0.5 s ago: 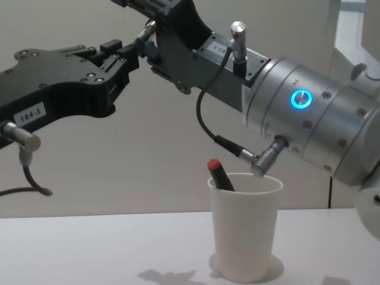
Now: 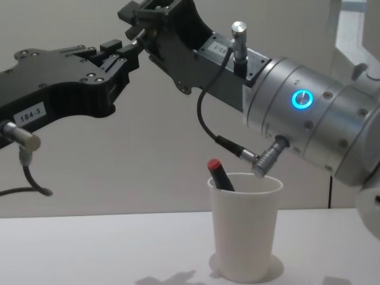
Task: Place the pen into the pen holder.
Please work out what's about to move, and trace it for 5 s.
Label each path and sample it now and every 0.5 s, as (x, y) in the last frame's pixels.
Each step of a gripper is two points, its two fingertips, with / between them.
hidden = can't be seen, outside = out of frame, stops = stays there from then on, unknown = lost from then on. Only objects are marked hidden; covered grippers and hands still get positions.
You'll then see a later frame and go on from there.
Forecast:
black ballpoint pen: (152, 27) (152, 27) (152, 27) (153, 26) (152, 0) (168, 2) (235, 3) (289, 15) (316, 49) (301, 70) (265, 82)
left gripper: (115, 48)/(131, 54) (115, 48)/(131, 54) (115, 48)/(131, 54) (105, 46)/(148, 58) (90, 43)/(160, 64) stops
right gripper: (134, 31)/(126, 13) (133, 31)/(127, 14) (133, 30)/(128, 15) (134, 30)/(129, 15) (159, 0)/(151, 0) outside (267, 0)/(274, 0) (281, 2)/(291, 0) (300, 33)/(311, 30) (286, 62)/(298, 58) (250, 76)/(263, 73)

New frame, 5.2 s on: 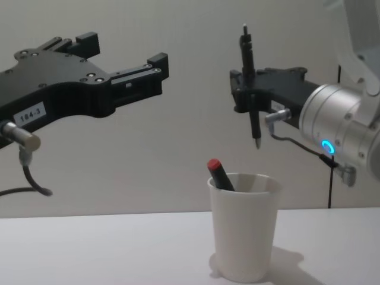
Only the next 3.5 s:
black ballpoint pen: (251, 87) (248, 136) (246, 184) (244, 214) stops
left gripper: (90, 43)/(160, 64) (90, 43)/(160, 64) (90, 43)/(160, 64) (90, 43)/(160, 64) (90, 43)/(160, 64) (90, 43)/(160, 64) (90, 43)/(160, 64) (94, 53)/(163, 74)
right gripper: (236, 81)/(249, 79) (225, 94)/(246, 88) (215, 106)/(243, 97) (205, 113)/(246, 100) (206, 106)/(262, 87) (290, 57)/(351, 40) (367, 20)/(379, 6) (369, 37)/(379, 24)

